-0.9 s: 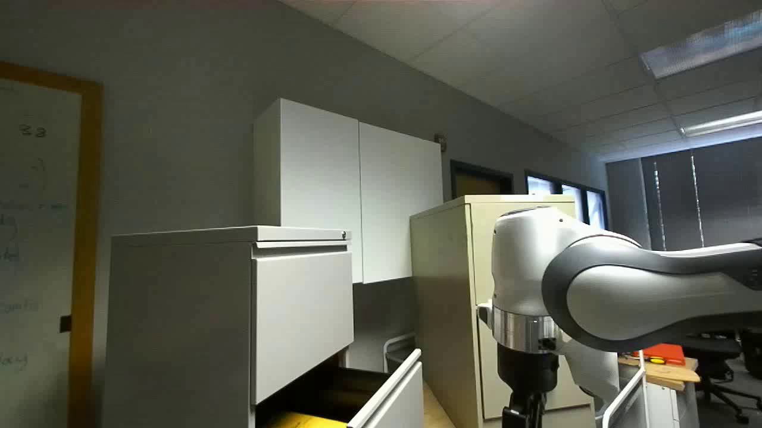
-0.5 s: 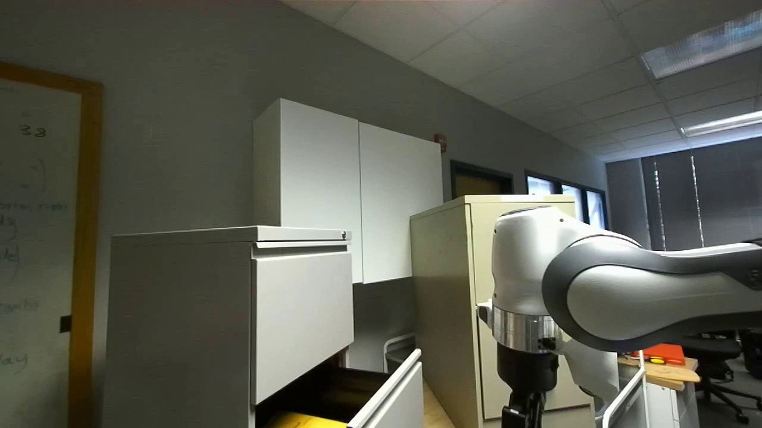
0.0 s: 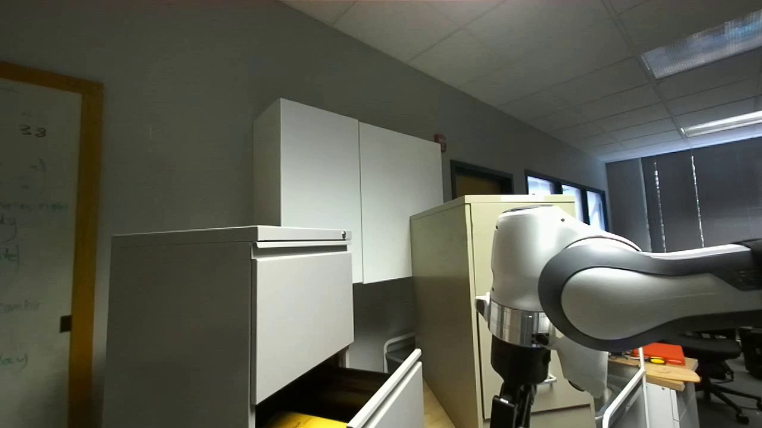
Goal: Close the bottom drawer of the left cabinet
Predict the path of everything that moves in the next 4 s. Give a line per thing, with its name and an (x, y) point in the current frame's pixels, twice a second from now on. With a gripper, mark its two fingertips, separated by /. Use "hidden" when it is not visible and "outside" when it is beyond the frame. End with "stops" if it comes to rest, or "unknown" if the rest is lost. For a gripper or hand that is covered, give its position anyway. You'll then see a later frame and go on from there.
grey cabinet drawer: (357, 399) (357, 399) (357, 399) (357, 399) (357, 399) (351, 400) (333, 401) (318, 402) (310, 404)
gripper: (522, 424)/outside (482, 392)/(460, 414) (452, 386)/(441, 390) (414, 376)/(413, 376) (409, 407)/(409, 407) (398, 405)/(398, 405) (358, 388)/(358, 388) (332, 385)/(332, 385) (312, 384)/(312, 384)

